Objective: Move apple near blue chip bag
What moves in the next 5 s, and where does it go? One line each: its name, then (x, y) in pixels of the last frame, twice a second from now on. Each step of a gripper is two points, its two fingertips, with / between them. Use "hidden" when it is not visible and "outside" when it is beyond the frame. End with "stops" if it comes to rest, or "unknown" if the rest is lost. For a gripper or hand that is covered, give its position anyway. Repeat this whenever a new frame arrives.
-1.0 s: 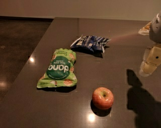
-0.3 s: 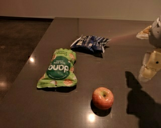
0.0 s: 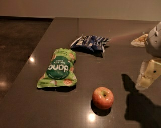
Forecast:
red apple: (103, 98) (103, 98) (103, 98) (103, 98) (103, 98) (103, 97) (105, 93) (115, 74) (125, 59) (121, 56) (114, 56)
robot gripper: (132, 43)/(139, 89) (121, 54)/(131, 102) (110, 63)/(122, 114) (102, 70)/(117, 123) (98, 79)/(110, 120) (97, 84)/(104, 112) (99, 80)/(105, 107) (111, 63)/(114, 85) (122, 50)/(122, 69) (120, 48)/(118, 65) (114, 48)/(111, 64)

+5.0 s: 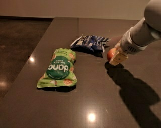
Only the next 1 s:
red apple: (114, 56) (111, 56) (108, 57)
robot gripper: (114, 48)/(111, 64) (110, 49)/(107, 64) (107, 50)/(104, 64)

